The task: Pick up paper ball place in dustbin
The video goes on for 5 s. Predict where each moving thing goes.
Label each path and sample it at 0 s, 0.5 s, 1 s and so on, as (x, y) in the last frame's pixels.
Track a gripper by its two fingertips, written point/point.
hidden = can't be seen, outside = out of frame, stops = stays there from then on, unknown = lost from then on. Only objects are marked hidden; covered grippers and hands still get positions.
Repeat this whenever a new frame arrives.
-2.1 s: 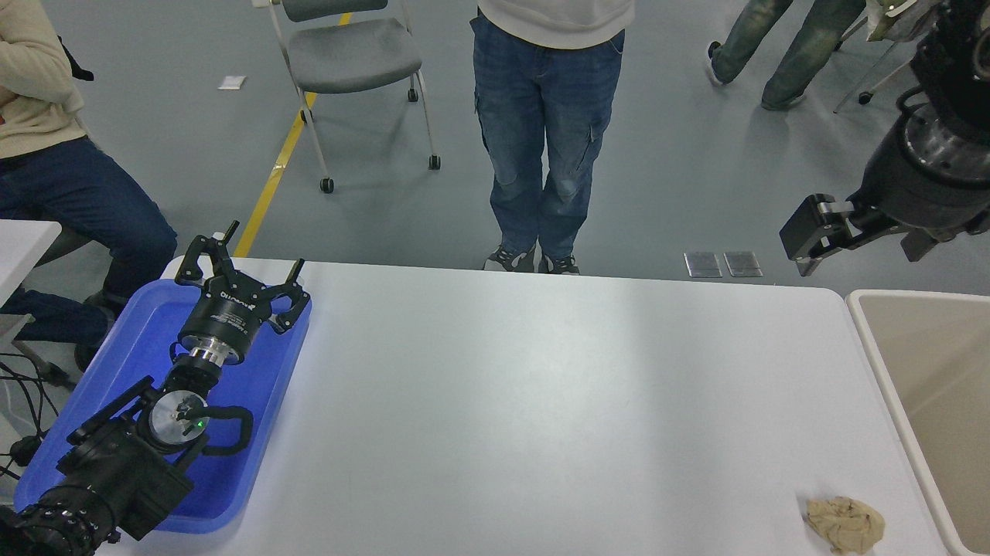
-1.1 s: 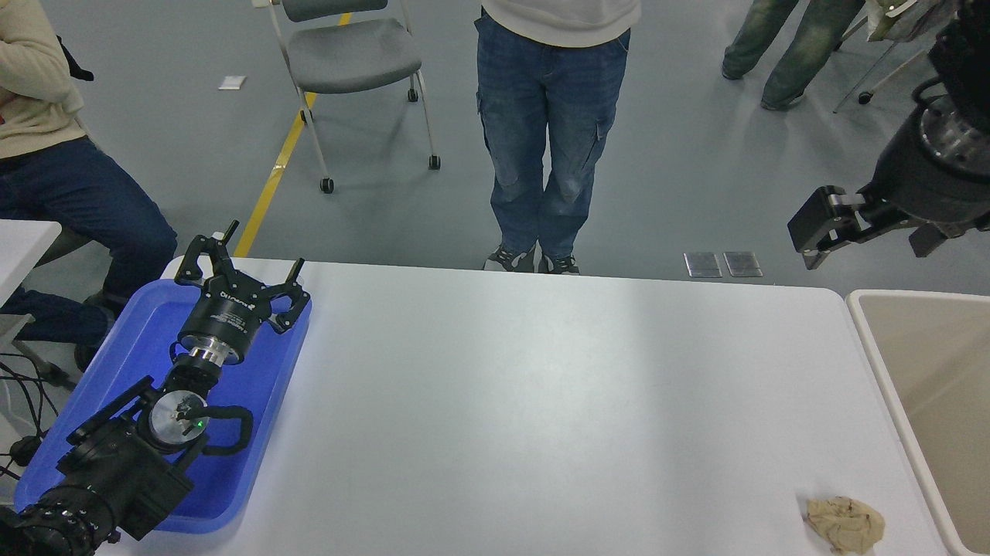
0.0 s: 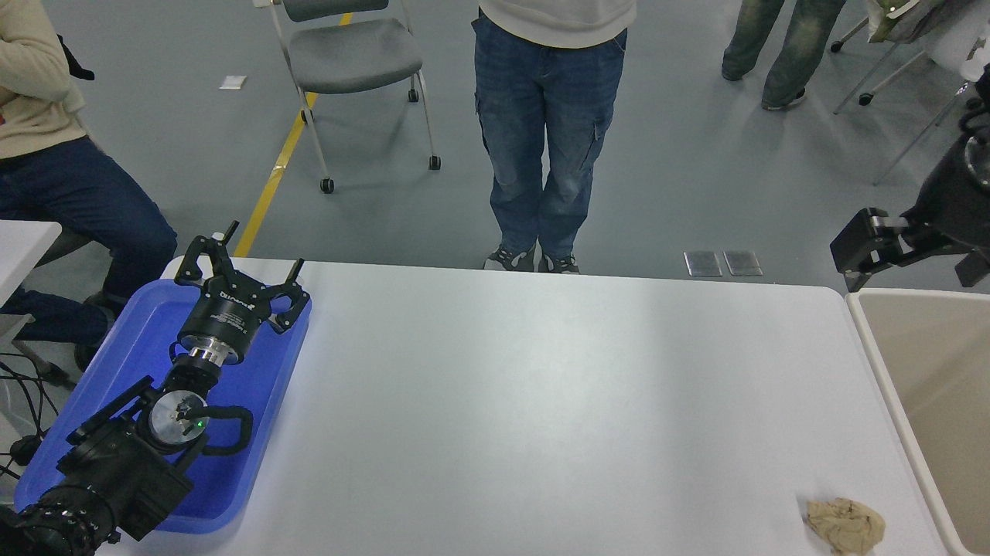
crumpled brown paper ball: (845, 524) (845, 524) (845, 524) (845, 524) (845, 524) (845, 524) (844, 524) (840, 530) (844, 535) (879, 520) (930, 459)
robot's right gripper: (850, 272)/(956, 267) (908, 377)/outside (901, 469)/outside (859, 479)/(940, 506) (833, 489)/(911, 517) (827, 500)/(903, 528) (820, 508)/(895, 534) (822, 525)/(854, 537) (835, 538)/(835, 538) (867, 524)/(867, 524) (912, 467)/(912, 467)

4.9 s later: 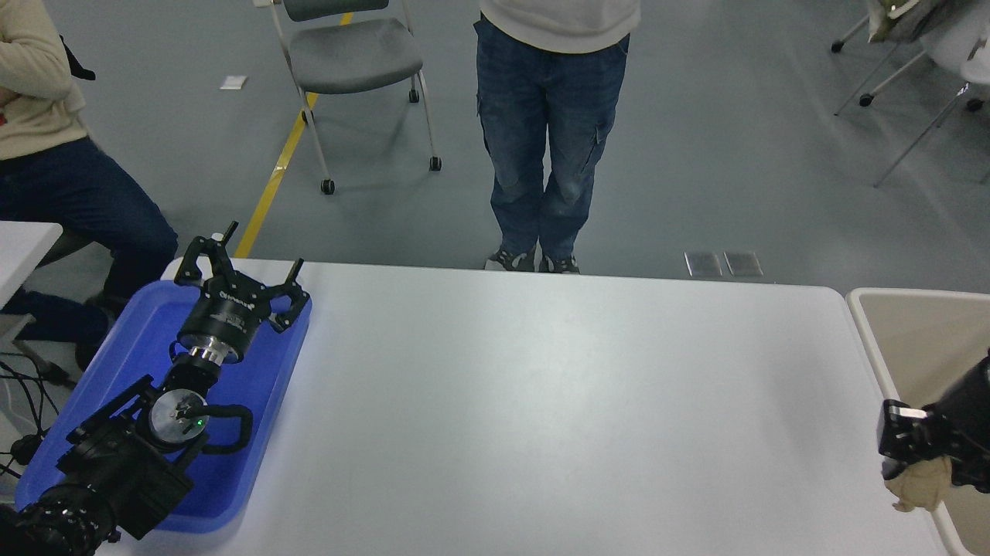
crumpled brown paper ball: (920, 479) (966, 390) (985, 344) hidden hidden hidden hidden hidden hidden hidden hidden
robot's right gripper: (902, 484)/(902, 484) (957, 379)/(957, 379) outside outside outside outside outside outside outside outside (986, 350)/outside

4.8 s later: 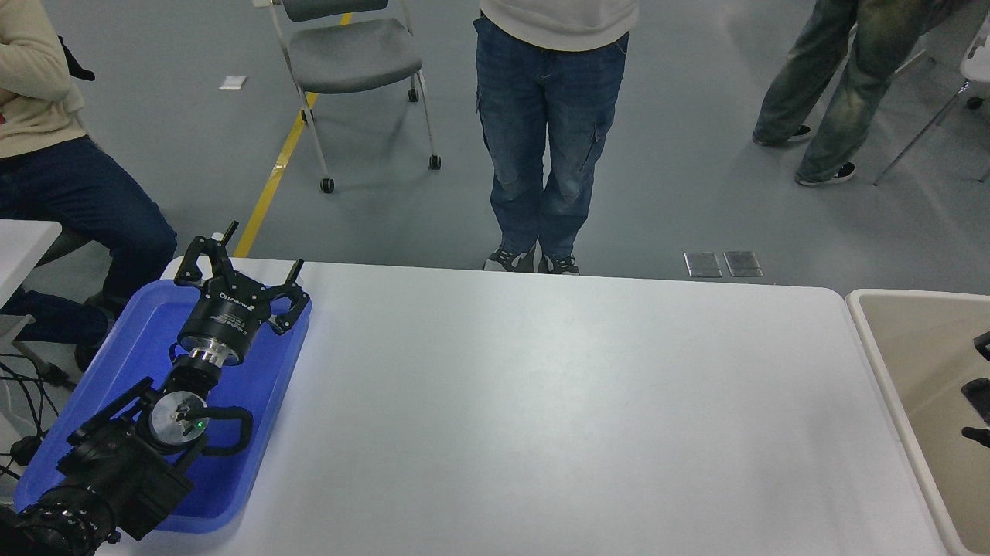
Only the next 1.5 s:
robot's right gripper: outside (919, 323)/(912, 383) (849, 253)/(803, 300) (844, 215)/(784, 254)

